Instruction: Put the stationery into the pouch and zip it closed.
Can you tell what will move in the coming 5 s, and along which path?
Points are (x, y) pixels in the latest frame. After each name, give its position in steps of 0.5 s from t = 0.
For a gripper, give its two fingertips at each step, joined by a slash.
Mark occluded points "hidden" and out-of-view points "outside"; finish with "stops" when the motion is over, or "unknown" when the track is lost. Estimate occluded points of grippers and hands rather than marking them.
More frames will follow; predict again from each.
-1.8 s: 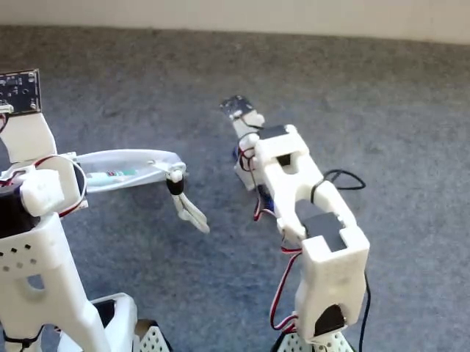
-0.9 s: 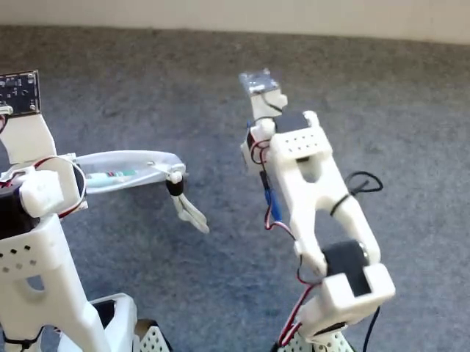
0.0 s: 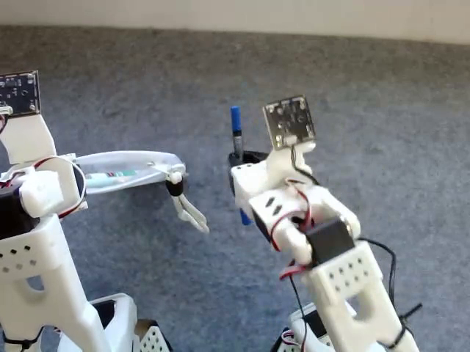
blue pen: (240, 166) (199, 160) (156, 134) (121, 130) (131, 163) (136, 179) (122, 178) stops
right gripper: (234, 155)/(242, 153) (192, 155)/(205, 150) (148, 132)/(164, 125) (111, 125)/(125, 118) (115, 161)/(128, 148) (118, 185)/(137, 152) (144, 177)/(166, 152) (176, 212)/(187, 199) (178, 208)/(193, 192) (171, 194)/(195, 171) (166, 183)/(194, 158)

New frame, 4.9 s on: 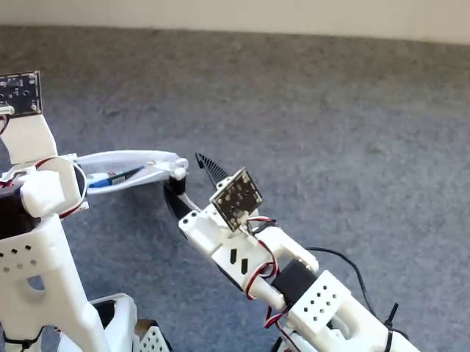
translucent zipper pouch: (123, 173) (122, 177) (122, 177) (122, 177) (122, 177) (122, 177) (122, 177) (122, 177) (128, 185) (153, 184) (185, 184)
blue pen: (122, 176) (120, 180) (120, 180) (120, 180) (120, 180) (120, 180) (120, 180) (120, 180) (125, 184) (149, 181) (178, 180)
white and teal marker: (107, 177) (106, 179) (106, 179) (106, 179) (106, 179) (106, 179) (106, 179) (106, 179) (111, 182) (149, 190) (193, 194)
left gripper: (60, 174)/(64, 180) (59, 176)/(63, 182) (59, 176)/(63, 182) (59, 176)/(63, 182) (59, 176)/(63, 182) (59, 176)/(63, 182) (59, 176)/(63, 182) (59, 176)/(63, 182) (64, 174)/(72, 180) (98, 155)/(124, 165) (140, 137)/(183, 154)
right gripper: (166, 183)/(196, 154) (166, 184)/(184, 172) (170, 189)/(192, 166) (173, 192)/(195, 170) (172, 192)/(194, 170) (171, 190)/(194, 169) (171, 191)/(192, 172) (171, 195)/(188, 181) (181, 220)/(194, 209) (196, 250)/(206, 239) (206, 263)/(216, 250)

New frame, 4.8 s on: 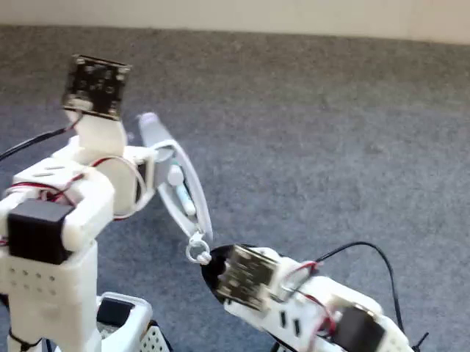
translucent zipper pouch: (175, 180) (200, 191) (226, 202) (248, 209) (258, 197) (269, 186) (269, 186) (269, 185) (268, 182) (266, 178) (265, 177)
blue pen: (169, 176) (191, 186) (214, 197) (234, 204) (247, 198) (261, 192) (262, 190) (264, 187) (264, 185) hidden hidden
white and teal marker: (184, 195) (207, 192) (230, 189) (249, 186) (255, 180) (261, 175) (261, 175) (261, 175) (261, 172) hidden hidden
left gripper: (129, 137)/(172, 153) (157, 136)/(199, 155) (184, 134)/(226, 158) (206, 140)/(246, 169) (201, 177)/(237, 216) (197, 214)/(228, 263) (234, 203)/(261, 241) (249, 195)/(268, 221) (254, 194)/(262, 207) (251, 193)/(256, 199) (249, 191)/(254, 198)
right gripper: (203, 264)/(214, 252) (209, 261)/(220, 248) (214, 259)/(226, 245) (223, 253)/(237, 239) (246, 234)/(263, 222) (269, 216)/(289, 206) (269, 216)/(289, 206) (269, 216)/(290, 206) (272, 210)/(292, 200) (285, 187)/(304, 178) (297, 172)/(316, 163)

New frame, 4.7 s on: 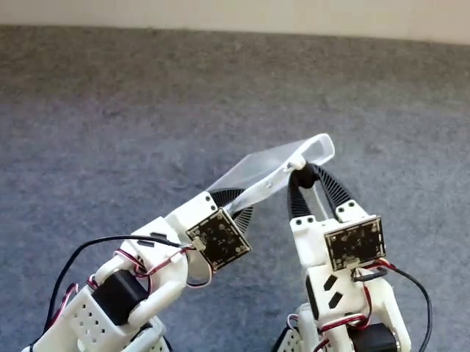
translucent zipper pouch: (266, 177) (265, 177) (265, 177) (264, 176) (264, 175) (269, 172) (290, 166) (287, 177) (265, 181) (255, 180) (254, 176)
white and teal marker: hidden hidden hidden hidden hidden hidden (286, 156) (271, 158) hidden hidden hidden
left gripper: (250, 191)/(254, 198) (249, 191)/(253, 198) (248, 191)/(253, 197) (249, 191)/(253, 197) (249, 191)/(254, 197) (248, 192)/(253, 197) (240, 195)/(245, 197) (233, 192)/(238, 195) (227, 194)/(251, 213) (227, 196)/(260, 220) (233, 197)/(263, 218)
right gripper: (293, 175)/(311, 166) (300, 170)/(319, 161) (308, 165)/(327, 156) (314, 157)/(333, 148) (320, 148)/(338, 140) (334, 141)/(351, 133) (381, 141)/(396, 136) (360, 136)/(376, 132) (310, 142)/(327, 136) (286, 146)/(303, 140) (281, 148)/(298, 142)

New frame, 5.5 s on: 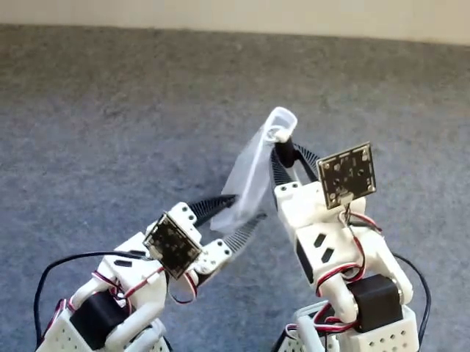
translucent zipper pouch: (253, 172) (254, 173) (255, 174) (274, 163) (300, 147) (324, 136) (323, 144) (308, 157) (287, 162) (254, 188) (242, 207)
white and teal marker: hidden hidden hidden hidden hidden (297, 145) (288, 151) hidden hidden (249, 260) (254, 262)
left gripper: (238, 198)/(265, 215) (232, 195)/(250, 206) (227, 195)/(240, 202) (218, 195)/(228, 199) (208, 193)/(211, 194) (208, 192)/(211, 194) (208, 192)/(212, 195) (197, 187)/(223, 200) (189, 184)/(230, 203) stops
right gripper: (275, 150)/(293, 144) (278, 151)/(295, 145) (297, 145)/(314, 139) (343, 136)/(359, 131) (389, 128)/(404, 126) (382, 139)/(396, 137) (334, 154)/(349, 150) (277, 162)/(293, 157) (260, 148)/(277, 142) (263, 146)/(282, 139) (271, 163)/(288, 154)

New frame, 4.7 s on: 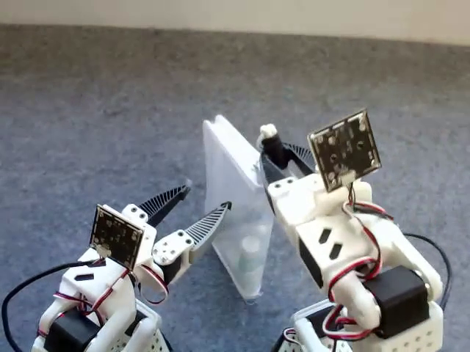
translucent zipper pouch: (239, 205) (244, 208) (250, 202) (266, 219) (273, 230) (274, 230) (282, 223) (281, 210) (283, 208) (275, 193) (257, 158)
blue pen: hidden hidden hidden hidden hidden hidden hidden (272, 220) (272, 221) (270, 213) (260, 188)
left gripper: (189, 186)/(230, 205) (189, 186)/(230, 205) (187, 188)/(227, 207) (183, 196)/(225, 224) (198, 197)/(234, 236) (223, 196)/(245, 233) (234, 206)/(238, 215) (229, 199)/(233, 208) (230, 196)/(235, 205) (217, 186)/(231, 201) (181, 165)/(214, 182)
right gripper: (264, 151)/(283, 144) (275, 170)/(292, 161) (281, 175)/(301, 161) (290, 214)/(308, 201) (294, 248)/(309, 234) (291, 259)/(306, 244) (307, 242)/(326, 230) (352, 197)/(373, 191) (370, 190)/(394, 185) (357, 191)/(401, 189) (331, 191)/(396, 188)

